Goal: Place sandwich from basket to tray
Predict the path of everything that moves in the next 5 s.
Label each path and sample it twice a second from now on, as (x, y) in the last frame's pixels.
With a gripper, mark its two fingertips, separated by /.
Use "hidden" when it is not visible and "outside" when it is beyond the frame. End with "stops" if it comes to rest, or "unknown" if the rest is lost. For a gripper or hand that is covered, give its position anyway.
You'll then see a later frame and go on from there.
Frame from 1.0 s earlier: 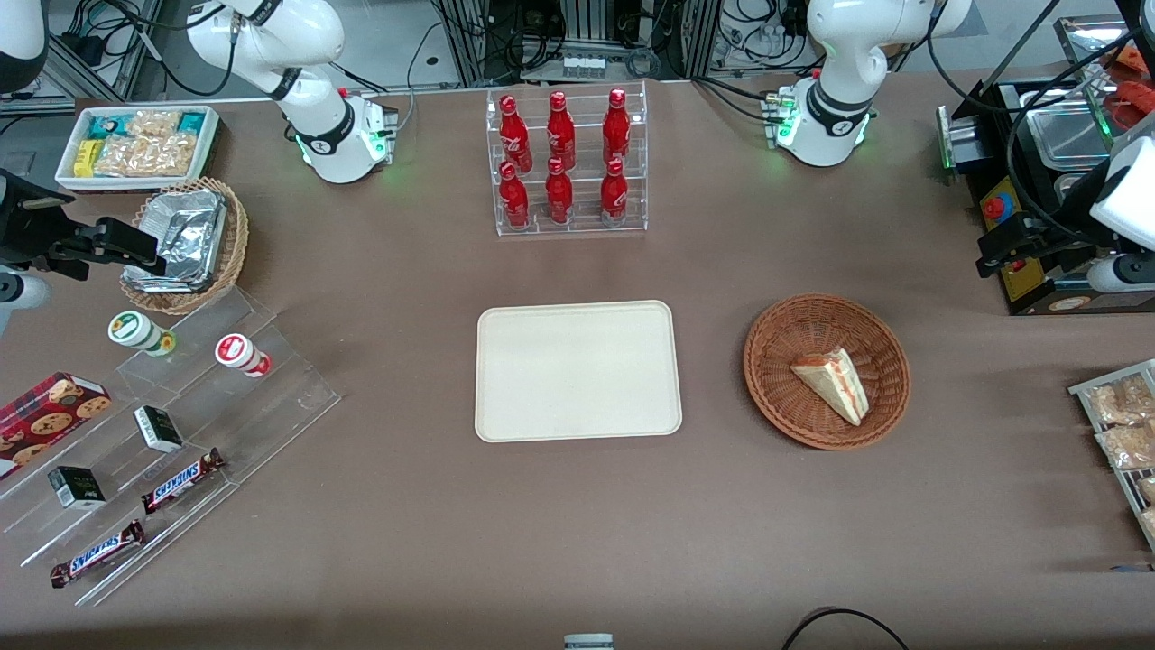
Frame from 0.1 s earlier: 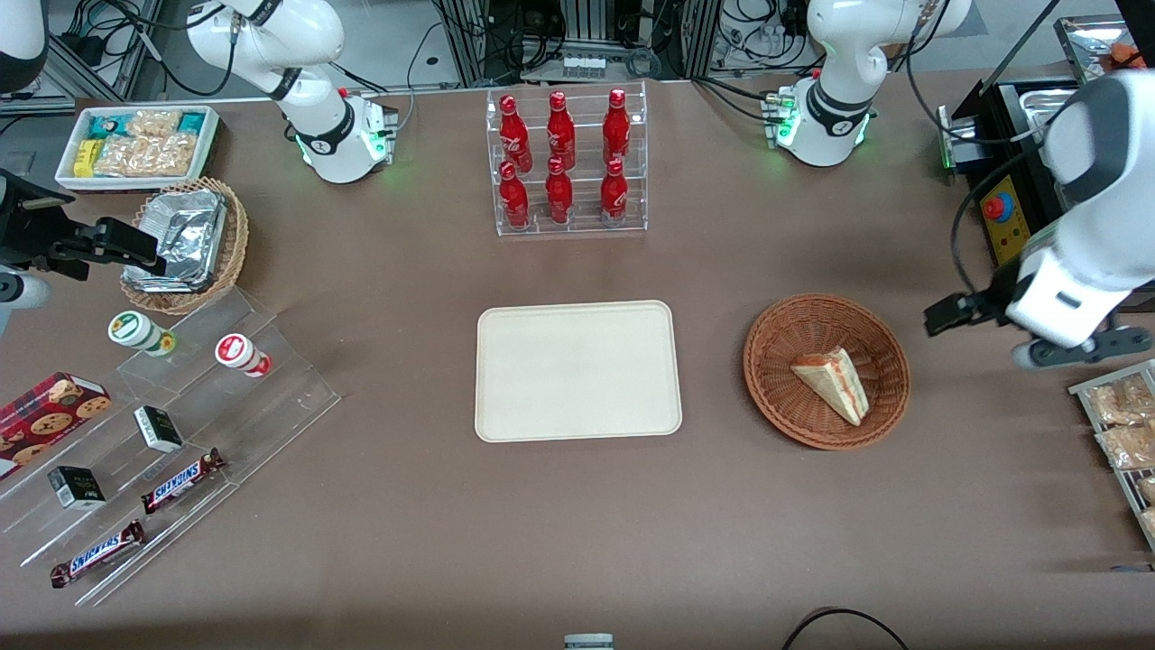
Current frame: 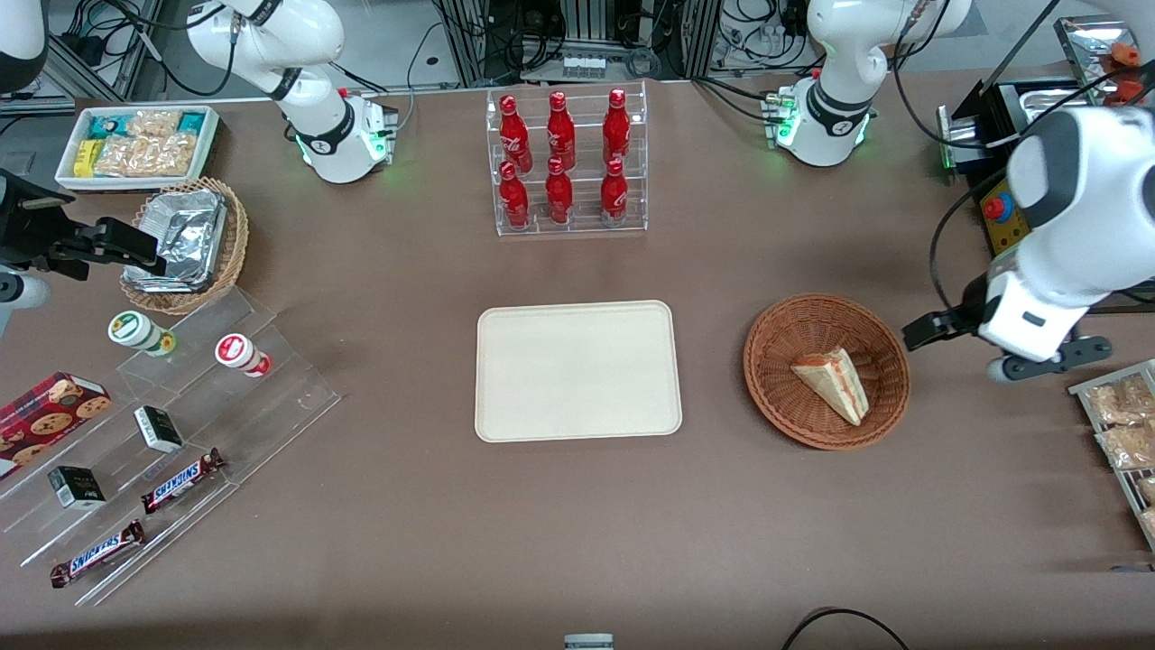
triangular sandwich: (832, 385) (832, 385) (832, 385) (832, 385) (835, 386) (831, 382) (776, 374) (670, 374) (613, 376) (588, 373) (583, 370)
gripper: (911, 344)/(969, 330) (846, 367)/(887, 341) (831, 373)/(869, 347) (821, 381)/(857, 355) (821, 380)/(844, 364) (839, 368)/(849, 361) (767, 345)/(777, 342) (661, 333)/(671, 333) (609, 338)/(619, 339) (584, 332)/(593, 333) (583, 337)/(592, 338)

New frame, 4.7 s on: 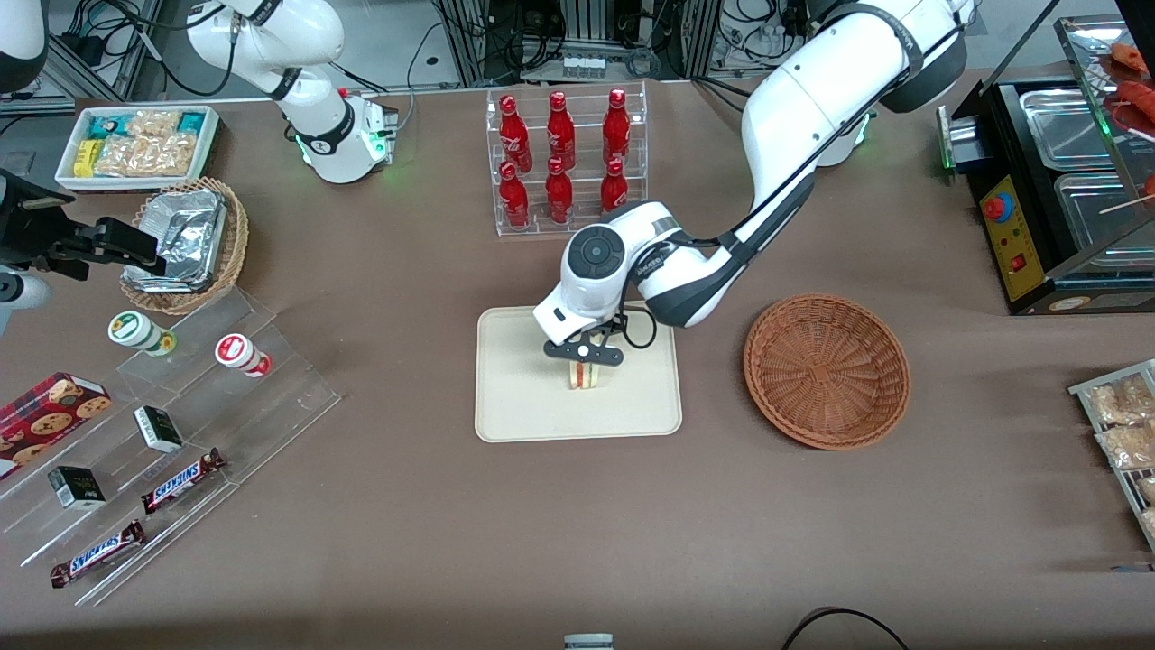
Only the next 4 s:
gripper: (582, 333)/(590, 334) (579, 336)/(593, 338) (562, 337)/(608, 341) (599, 353)/(655, 350) (737, 354)/(801, 338) (851, 328)/(923, 316) (969, 298)/(1044, 294) (979, 280)/(1054, 280) (1002, 267)/(1078, 264)

